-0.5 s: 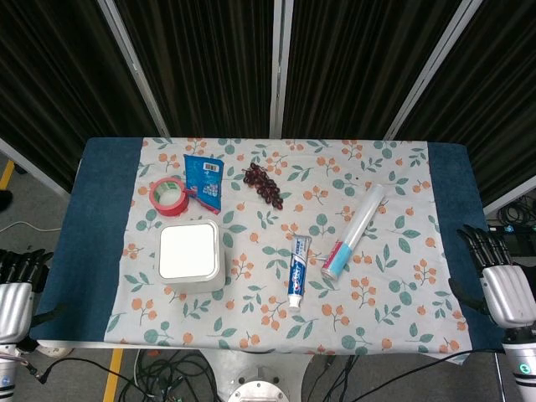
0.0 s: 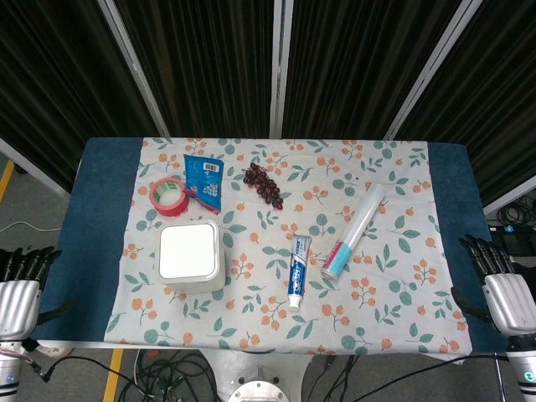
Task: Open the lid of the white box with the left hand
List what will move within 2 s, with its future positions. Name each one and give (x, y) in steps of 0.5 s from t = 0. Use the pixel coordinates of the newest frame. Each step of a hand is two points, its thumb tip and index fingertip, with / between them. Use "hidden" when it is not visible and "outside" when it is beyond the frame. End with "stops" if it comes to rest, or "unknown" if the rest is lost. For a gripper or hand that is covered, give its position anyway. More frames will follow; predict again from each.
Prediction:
left robot hand: (70, 303)/(61, 251) (137, 296)/(152, 248) (160, 307)/(186, 264) (132, 295)/(144, 248) (64, 291)/(55, 240)

